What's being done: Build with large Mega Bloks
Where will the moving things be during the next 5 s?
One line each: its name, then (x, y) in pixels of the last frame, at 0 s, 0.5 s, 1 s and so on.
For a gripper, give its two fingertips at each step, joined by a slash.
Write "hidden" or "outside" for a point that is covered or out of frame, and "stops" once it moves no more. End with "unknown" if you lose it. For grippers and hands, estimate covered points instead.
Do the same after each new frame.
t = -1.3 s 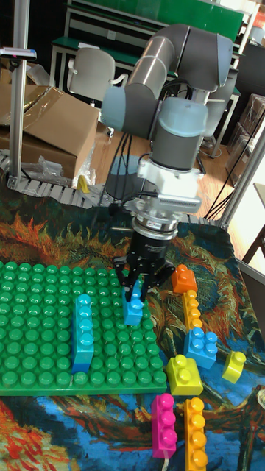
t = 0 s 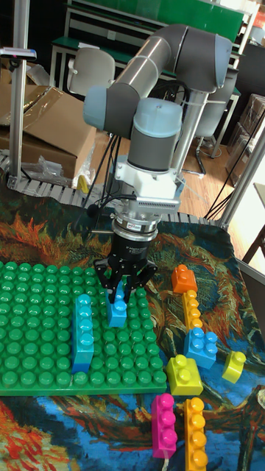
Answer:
blue three-stud block: (117, 305) (115, 307) (113, 309) (111, 311) (111, 313) (111, 316) (111, 318) (111, 316) (110, 318) stops
black two-finger gripper: (111, 303)/(126, 303) (109, 305)/(124, 305) (107, 306)/(122, 307) (105, 308)/(120, 308) (105, 311)/(120, 311) (105, 314)/(120, 313) (104, 316)/(120, 315) (105, 315)/(120, 314) (105, 316)/(120, 315) stops

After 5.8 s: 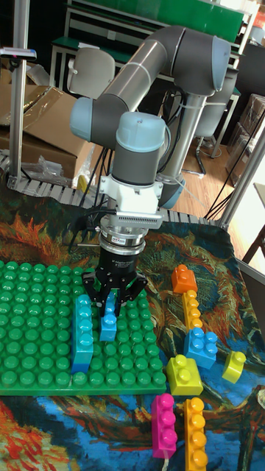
blue three-stud block: (108, 318) (109, 318) (111, 317) (110, 318) (110, 318) (110, 319) (110, 321) (110, 322) stops
black two-finger gripper: (102, 316)/(117, 316) (104, 316)/(119, 316) (105, 315)/(120, 316) (105, 316)/(120, 316) (104, 317)/(119, 317) (104, 318)/(119, 318) (104, 320)/(119, 320) (104, 322)/(121, 321) (103, 323)/(124, 322) (105, 319)/(122, 319) (108, 313)/(118, 313)

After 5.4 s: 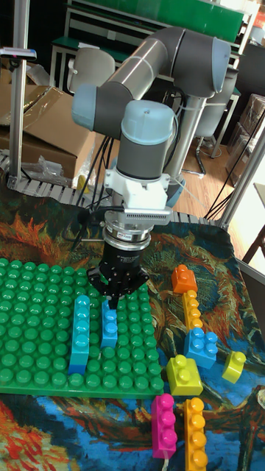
black two-finger gripper: (111, 308)/(115, 309) (125, 314)/(129, 314) (140, 317)/(144, 317) (157, 325)/(166, 327) (175, 334)/(189, 336) (181, 339)/(201, 342) (180, 342)/(207, 346) (178, 345)/(213, 350) (177, 351)/(214, 357) stops

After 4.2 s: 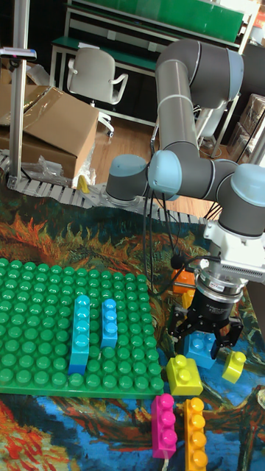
blue square four-stud block: (201, 348) (201, 348) (201, 348) (201, 348) (201, 348) (201, 348) (203, 347) (208, 345) (212, 343) (213, 341) (212, 339)
black two-finger gripper: (177, 352)/(213, 358) (177, 351)/(213, 357) (178, 350)/(213, 355) (186, 342)/(221, 347) (190, 340)/(225, 346) (189, 343)/(224, 351) (191, 344)/(225, 351) (195, 342)/(227, 348) (200, 340)/(229, 345) (201, 338)/(230, 343) (201, 337)/(229, 342)

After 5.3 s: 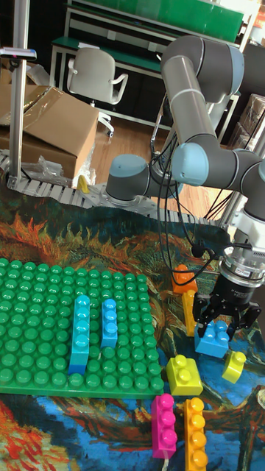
blue square four-stud block: (212, 338) (203, 324) (194, 315) (174, 315) (153, 314) (145, 314) (146, 314) (146, 314) (145, 314) stops
black two-finger gripper: (200, 337)/(229, 341) (192, 323)/(221, 326) (183, 314)/(212, 317) (163, 314)/(191, 316) (142, 313)/(170, 315) (134, 313)/(162, 314) (134, 314)/(162, 314) (134, 314)/(162, 314) (133, 314)/(162, 314) stops

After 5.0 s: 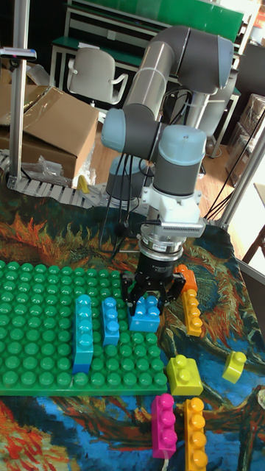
blue three-stud block: (111, 322) (111, 322) (111, 322) (104, 324) (99, 326) stops
blue square four-stud block: (144, 314) (144, 316) (143, 317) (138, 315) (133, 314) (132, 317) stops
green studded baseplate: (75, 329) (75, 330) (75, 330) (70, 334) (66, 337) stops
teal and dark blue block stack: (83, 334) (83, 335) (83, 335) (77, 339) (72, 342) stops
black two-finger gripper: (132, 315)/(160, 315) (132, 318)/(159, 316) (132, 320)/(159, 318) (127, 318)/(154, 314) (124, 316)/(151, 311) (123, 318)/(152, 312) (127, 317)/(149, 312) (133, 316)/(145, 313) (135, 318)/(144, 316) (137, 320)/(142, 319) (134, 317)/(138, 317)

